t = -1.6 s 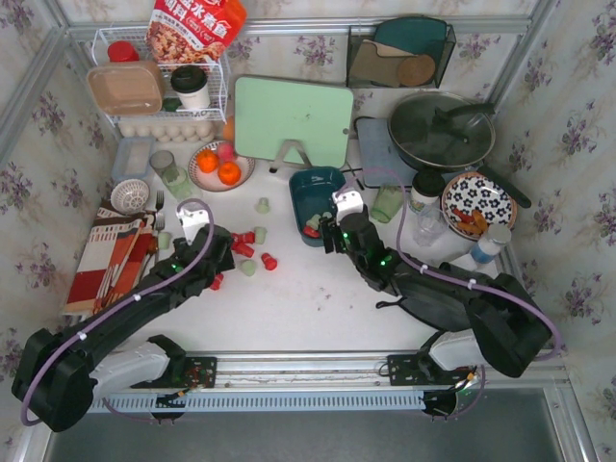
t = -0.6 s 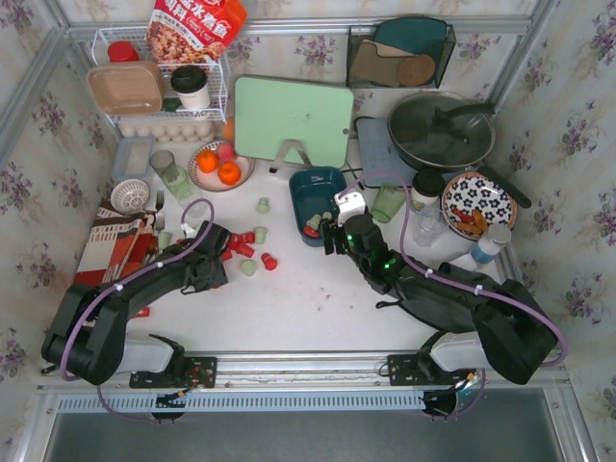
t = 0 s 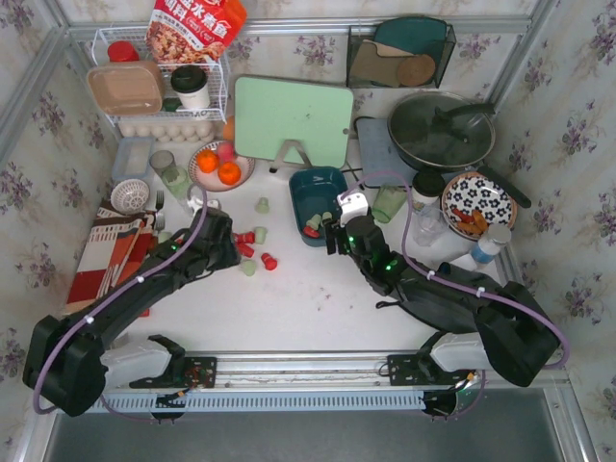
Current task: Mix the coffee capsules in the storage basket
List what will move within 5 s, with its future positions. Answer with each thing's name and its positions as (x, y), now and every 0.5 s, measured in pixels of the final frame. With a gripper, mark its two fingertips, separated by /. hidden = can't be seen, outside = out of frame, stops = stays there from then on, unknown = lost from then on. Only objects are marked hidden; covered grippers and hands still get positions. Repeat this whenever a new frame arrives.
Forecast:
robot's left gripper: (227, 259)/(239, 257) (295, 210)/(305, 211) (302, 203)/(319, 206) (246, 206)/(272, 206) (161, 267)/(193, 251) (142, 298)/(160, 271) (139, 328)/(142, 299) (146, 323)/(145, 302) (154, 310)/(154, 301) (181, 254)/(187, 246) (284, 201)/(292, 200)
robot's right gripper: (328, 230)/(352, 222) (348, 225)/(375, 221) (348, 222)/(379, 219) (346, 221)/(381, 217) (344, 222)/(379, 217) (343, 222)/(377, 218) (340, 224)/(375, 219) (341, 223)/(375, 218) (341, 223)/(375, 219) (343, 223)/(377, 219) (347, 223)/(381, 220)

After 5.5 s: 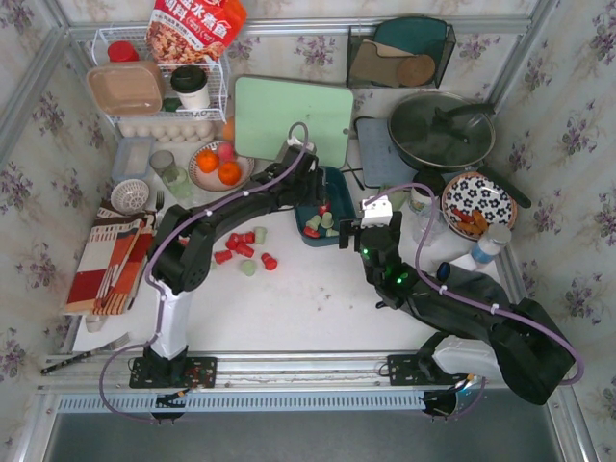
robot's left gripper: (308, 198)/(327, 199) (246, 193)/(269, 192) (171, 260)/(186, 248) (158, 276)/(173, 253) (161, 282)/(169, 262) (163, 284)/(168, 268) (164, 274)/(167, 267) (161, 274)/(170, 257) (162, 281)/(167, 270) (178, 257)/(182, 249) (269, 193)/(278, 190)

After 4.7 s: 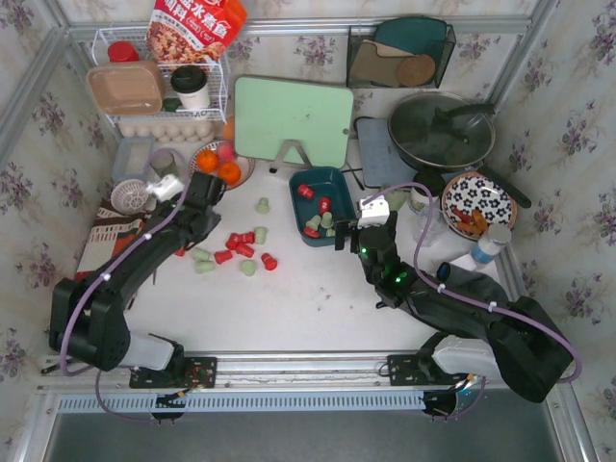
robot's left gripper: (202, 228)/(209, 221) (301, 187)/(310, 187) (287, 190)/(308, 190) (197, 218)/(217, 213) (159, 239)/(173, 232) (159, 243)/(171, 237) (165, 243)/(175, 237) (167, 241)/(176, 238) (178, 231)/(185, 229) (265, 202)/(272, 203) (311, 193)/(322, 196)

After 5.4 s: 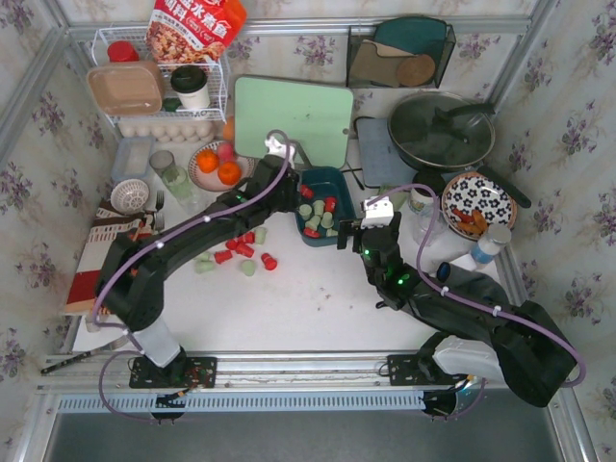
red coffee capsule: hidden hidden (183, 248) (180, 244) (179, 241) (179, 241) (180, 241) (183, 244) (206, 225) hidden hidden
robot's left gripper: (285, 193)/(299, 196) (200, 226)/(216, 225) (174, 260)/(187, 254) (174, 250)/(186, 244) (166, 242)/(184, 234) (163, 253)/(186, 237) (172, 251)/(188, 233) (177, 249)/(185, 239) (191, 233)/(203, 224) (258, 192)/(272, 189) (311, 183)/(324, 184)

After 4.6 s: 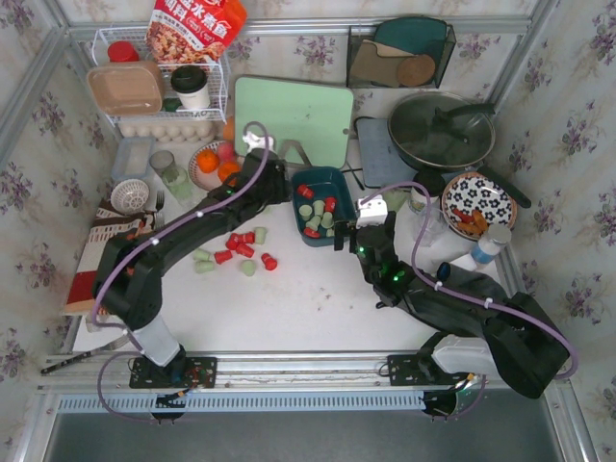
robot's left gripper: (276, 188)/(290, 187) (314, 187)/(328, 189) (293, 188)/(324, 193) (237, 212)/(272, 218) (195, 236)/(231, 238) (174, 245)/(212, 238) stops
robot's right gripper: (341, 224)/(375, 220) (341, 224)/(375, 220) (345, 221)/(380, 218) (359, 217)/(395, 219) (307, 230)/(342, 222) (264, 250)/(288, 239) (258, 260)/(273, 251) (263, 259)/(270, 255) (295, 229)/(304, 225) (339, 214)/(350, 212) (315, 219)/(339, 214)

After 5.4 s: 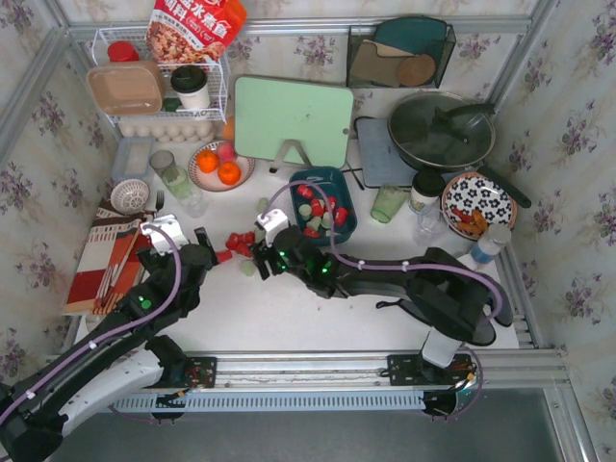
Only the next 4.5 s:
green coffee capsule: (248, 268) hidden hidden hidden hidden hidden (326, 185) stops
robot's right gripper: (254, 259)/(274, 243) (240, 268)/(258, 254) (248, 268)/(256, 261) (272, 240)/(283, 233) (328, 199)/(340, 196) (317, 187)/(340, 182) (278, 219)/(295, 212) (256, 232)/(270, 227) (259, 234)/(269, 230) (301, 204)/(313, 202)

